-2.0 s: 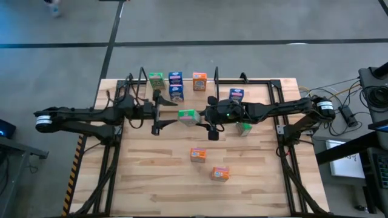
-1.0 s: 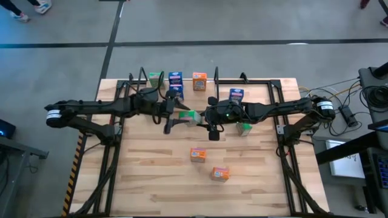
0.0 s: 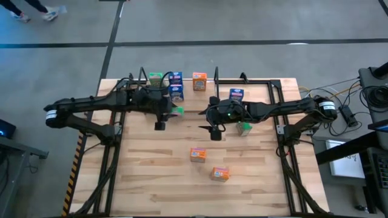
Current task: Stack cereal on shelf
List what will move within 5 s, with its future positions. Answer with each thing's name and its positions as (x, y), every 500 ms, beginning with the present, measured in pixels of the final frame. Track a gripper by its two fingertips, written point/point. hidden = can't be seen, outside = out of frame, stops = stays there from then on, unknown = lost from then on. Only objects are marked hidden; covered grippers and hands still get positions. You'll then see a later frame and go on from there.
green cereal box: (175, 113) (162, 102) (158, 95) (157, 93) (157, 94) (157, 94) (157, 94) (157, 94) (157, 94) hidden (156, 93)
robot's left gripper: (178, 108)/(177, 115) (164, 98)/(164, 105) (159, 90)/(160, 96) (158, 90)/(159, 95) (158, 89)/(159, 95) (156, 86)/(159, 95) (156, 84)/(159, 93) (160, 99)/(161, 103) (158, 100)/(158, 100) (158, 97)/(158, 97) (157, 96)/(157, 96)

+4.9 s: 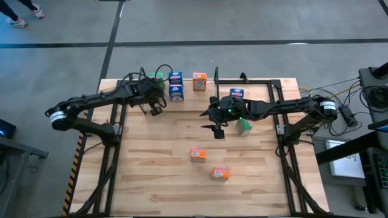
robot's left gripper: (158, 96)/(158, 96) (152, 96)/(152, 96) (153, 92)/(153, 92) (156, 99)/(156, 99) (152, 86)/(152, 86) (148, 88)/(148, 88) (150, 89)/(150, 89) (152, 88)/(152, 88) (152, 86)/(152, 86) (164, 94)/(164, 94) (176, 117)/(176, 117)

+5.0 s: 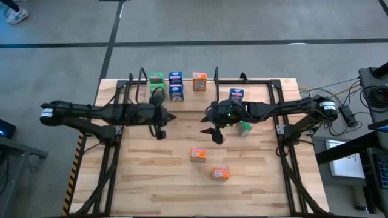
robot's left gripper: (176, 117)/(176, 117) (170, 119)/(170, 119) (163, 113)/(163, 113) (164, 119)/(164, 119) (165, 121)/(165, 121) (164, 120)/(164, 120) stops
robot's right gripper: (200, 132)/(200, 123) (200, 145)/(200, 136) (199, 154)/(200, 145) (201, 155)/(201, 146) (199, 154)/(199, 145) (195, 158)/(196, 148) (196, 158)/(197, 147) (197, 160)/(198, 149) (197, 159)/(198, 152) (196, 147)/(196, 140) (192, 112)/(192, 104)

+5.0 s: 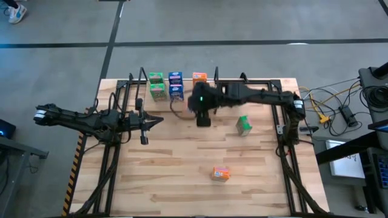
robot's right gripper: (192, 112)/(192, 104) (201, 95)/(201, 88) (199, 93)/(199, 87) (199, 94)/(199, 88) (199, 94)/(199, 88) (199, 94)/(199, 86) (198, 93)/(198, 84) (198, 91)/(198, 83) (202, 89)/(203, 80) (217, 93)/(219, 85) (229, 96)/(230, 88)

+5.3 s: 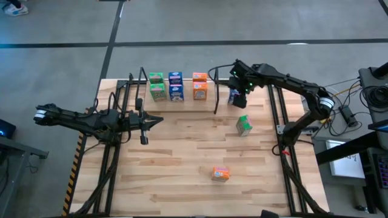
blue cereal box: (236, 97) (236, 97) (236, 97) (236, 97) (236, 96) (233, 89) (219, 83) (205, 91) (194, 99) (193, 101) (192, 101)
robot's right gripper: (234, 98)/(235, 91) (234, 96)/(236, 88) (234, 96)/(236, 89) (234, 98)/(235, 92) (236, 98)/(237, 93) (234, 89)/(236, 84) (222, 83)/(224, 78) (200, 94)/(201, 88) (194, 105)/(194, 100) stops

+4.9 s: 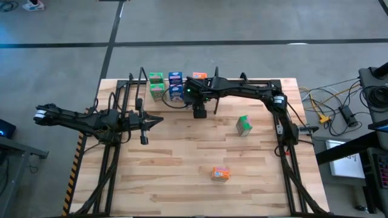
blue cereal box: (192, 101) (192, 102) (192, 102) (192, 102) (192, 102) (192, 102) (192, 102) (192, 102) (185, 102) (181, 101) (178, 100)
robot's right gripper: (192, 106)/(192, 99) (191, 107)/(191, 100) (192, 105)/(191, 99) (191, 105)/(191, 99) (191, 105)/(190, 96) (193, 103)/(193, 94) (202, 102)/(202, 102) (200, 101)/(200, 101) (192, 100)/(192, 100) (191, 101)/(191, 101) (186, 99)/(186, 99)

